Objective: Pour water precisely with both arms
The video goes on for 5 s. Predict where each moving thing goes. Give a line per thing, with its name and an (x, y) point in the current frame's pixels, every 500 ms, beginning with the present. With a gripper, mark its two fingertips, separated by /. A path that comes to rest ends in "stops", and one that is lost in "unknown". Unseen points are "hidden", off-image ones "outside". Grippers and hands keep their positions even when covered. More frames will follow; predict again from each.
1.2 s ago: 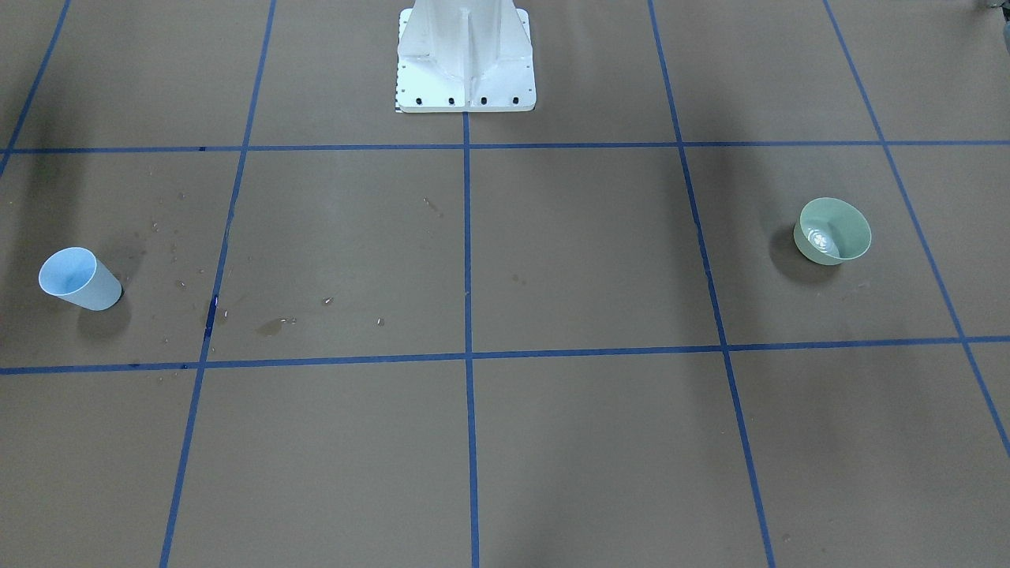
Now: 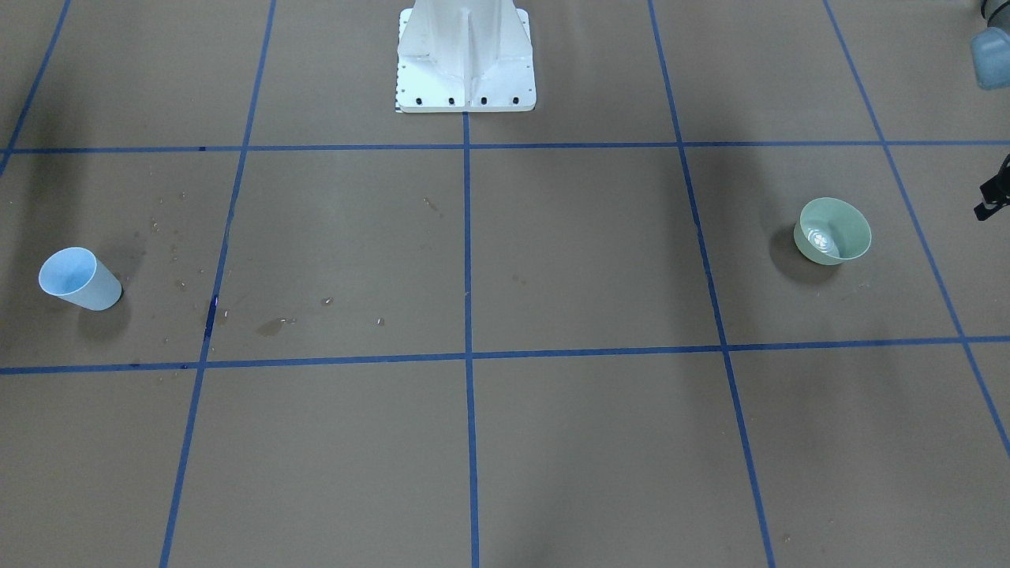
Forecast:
pale green bowl: (832, 232) (832, 232) (832, 232) (832, 232) (832, 232) (826, 230) (812, 228) (790, 227) (715, 263) (605, 282) (494, 302)
robot's left gripper: outside/(982, 214) (987, 237)/(929, 234) (911, 253)/(864, 254) (892, 246)/(848, 248) (873, 238)/(830, 239) (860, 232)/(833, 233) (842, 228)/(841, 228) (816, 225)/(814, 225) (751, 265)/(750, 265) (599, 284)/(598, 285) (512, 293)/(511, 293)

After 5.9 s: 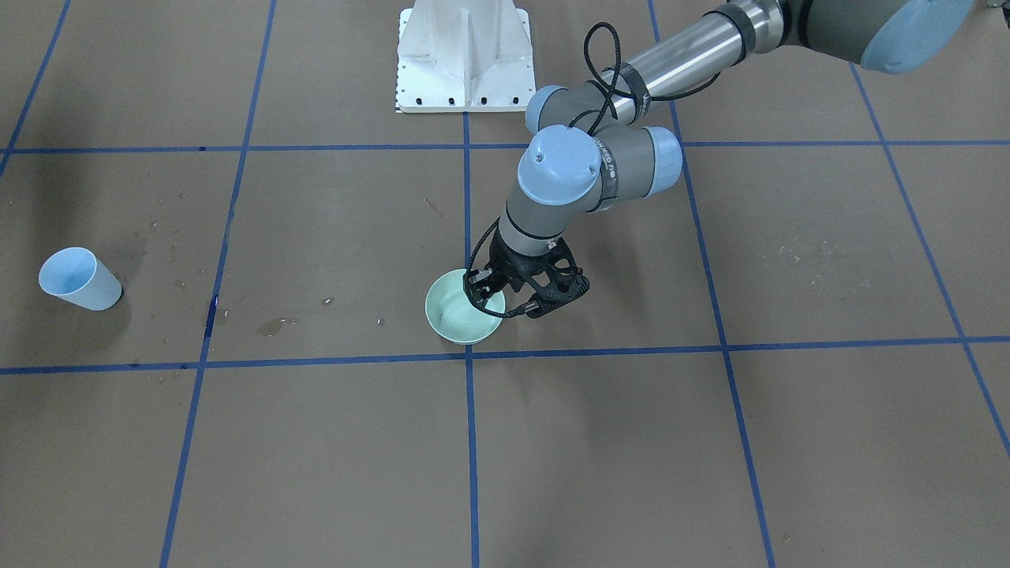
robot's left gripper: (511, 291)/(486, 302) (570, 274)/(516, 295) (634, 264)/(578, 284) (647, 264)/(593, 285) (653, 265)/(599, 286) (655, 264)/(602, 285) (655, 264)/(602, 285) (659, 265)/(606, 286) (706, 257)/(651, 272) (770, 248)/(715, 260) (783, 244)/(728, 256)
robot's right gripper: outside outside outside (39, 167)/outside (96, 186)/(39, 153) (109, 223)/(58, 189) (114, 241)/(61, 209) (125, 260)/(73, 231) (119, 269)/(66, 242) (112, 278)/(59, 251) (109, 281)/(56, 254)

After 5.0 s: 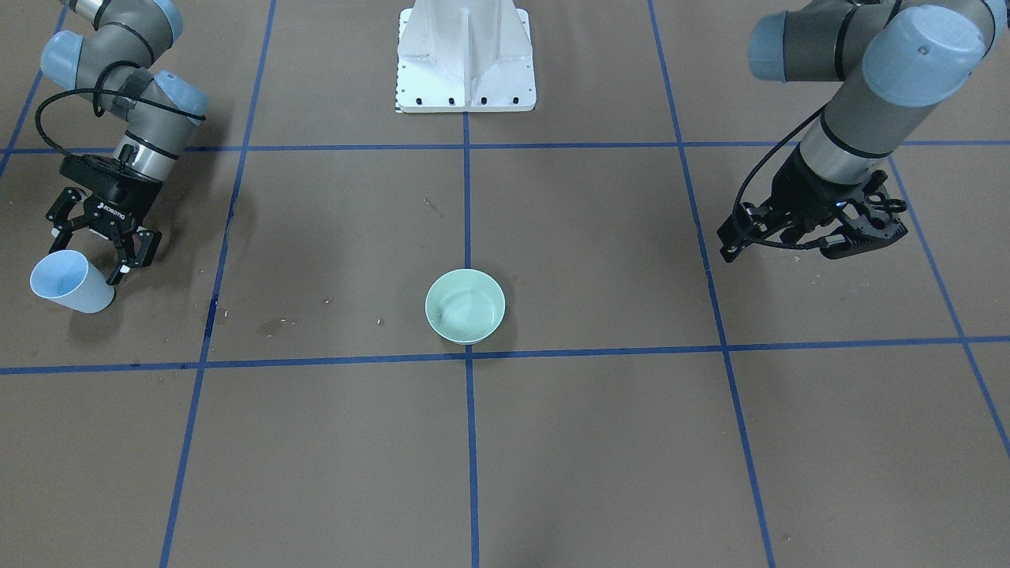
light blue cup: (71, 281) (67, 284) (62, 287) (60, 288) (58, 290) (48, 296) (32, 307) (15, 317) (86, 304) (175, 285) (262, 267)
robot's left gripper: (783, 244)/(728, 257) (786, 241)/(732, 254) (788, 241)/(733, 254) (787, 241)/(733, 254) (786, 240)/(732, 253) (786, 240)/(732, 253) (786, 240)/(731, 253) (784, 240)/(730, 253) (784, 241)/(730, 254) (804, 249)/(747, 258) (834, 253)/(774, 261)
robot's right gripper: (110, 281)/(57, 254) (95, 286)/(42, 257) (108, 295)/(57, 267) (105, 301)/(53, 272) (90, 310)/(38, 281) (82, 323)/(31, 297) (57, 330)/(16, 309) (40, 343)/outside (112, 352)/(62, 344) (218, 311)/(168, 317) (302, 266)/(258, 284)

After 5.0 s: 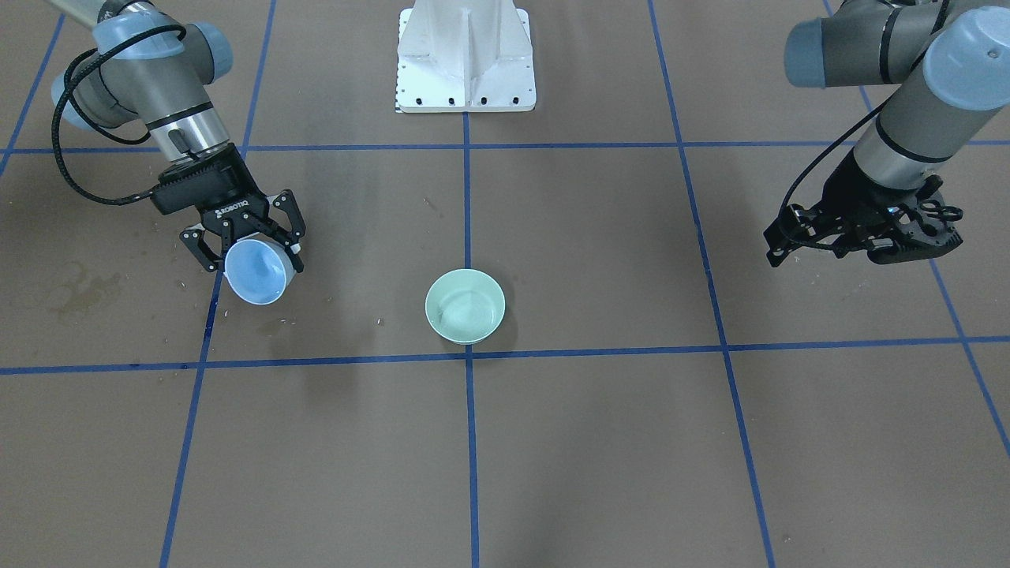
light blue cup: (259, 268) (310, 255) (357, 246) (393, 246) (430, 246) (445, 247) (446, 249) (446, 250) (443, 243) (441, 236) (443, 232)
robot's left gripper: (832, 253)/(772, 260) (876, 256)/(813, 260) (889, 256)/(825, 260) (895, 255)/(833, 260) (899, 254)/(837, 259) (903, 254)/(840, 260) stops
robot's right gripper: (298, 268)/(254, 286) (350, 243)/(309, 267) (398, 239)/(359, 263) (445, 236)/(407, 259) (459, 236)/(422, 259) (459, 248)/(422, 270) (460, 245)/(423, 265) (457, 231)/(419, 250) (453, 220)/(416, 238) (448, 212)/(410, 229) (451, 207)/(413, 224)

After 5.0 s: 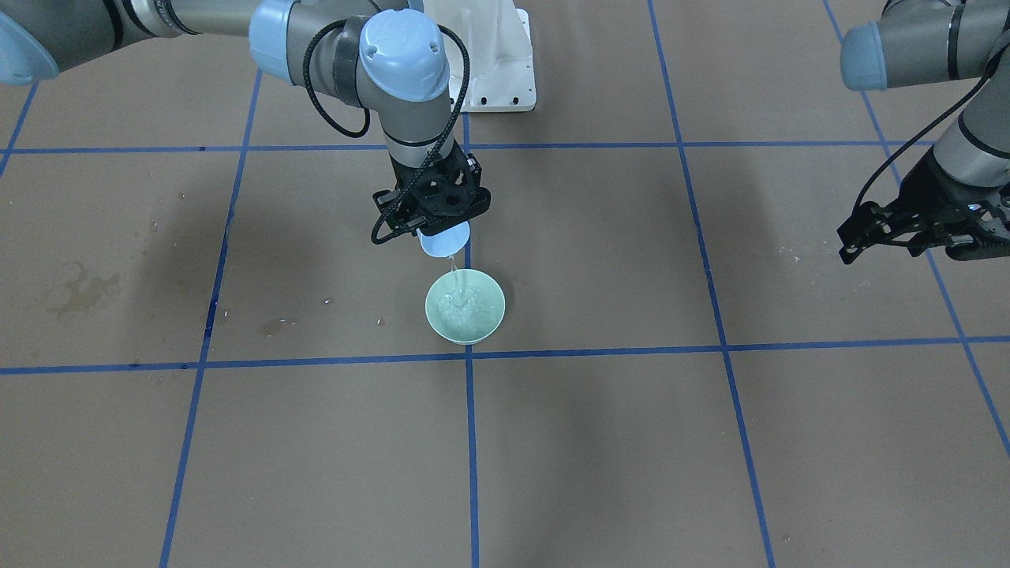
light blue cup: (443, 232) (437, 240) (430, 247) (377, 259) (295, 273) hidden hidden hidden hidden (5, 279) (3, 280)
robot's right gripper: (451, 207)/(412, 224) (455, 216)/(417, 235) (456, 234)/(417, 255) (417, 238)/(372, 256) (314, 280)/(262, 285) (122, 309)/(64, 298) outside outside outside (27, 304)/outside (15, 307)/outside

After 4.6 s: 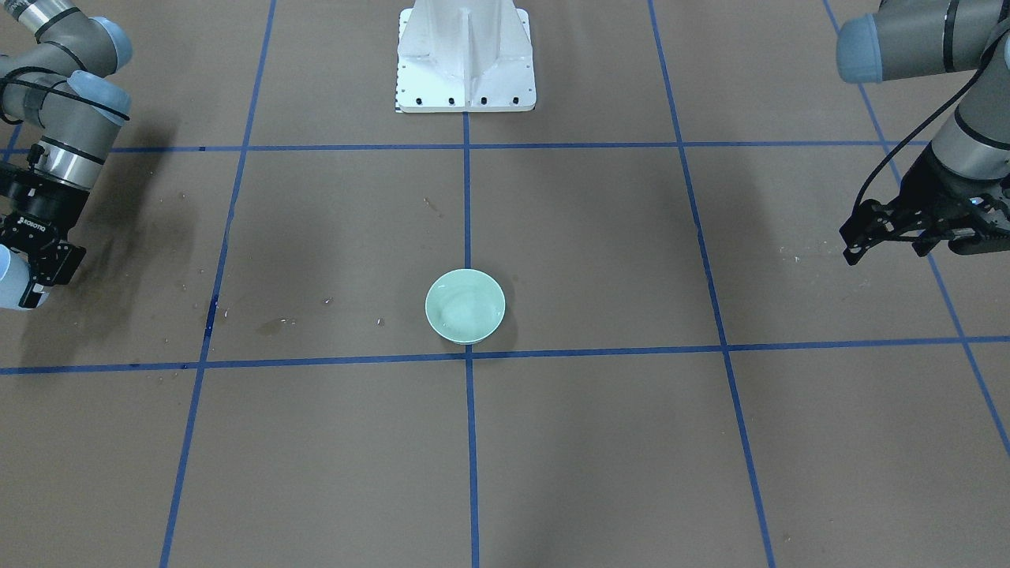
robot's right gripper: (26, 304)/outside (14, 307)/outside (3, 307)/outside (5, 307)/outside (11, 306)/outside (13, 305)/outside (15, 303)/outside (12, 287)/outside (19, 276)/outside (26, 263)/outside (15, 234)/outside

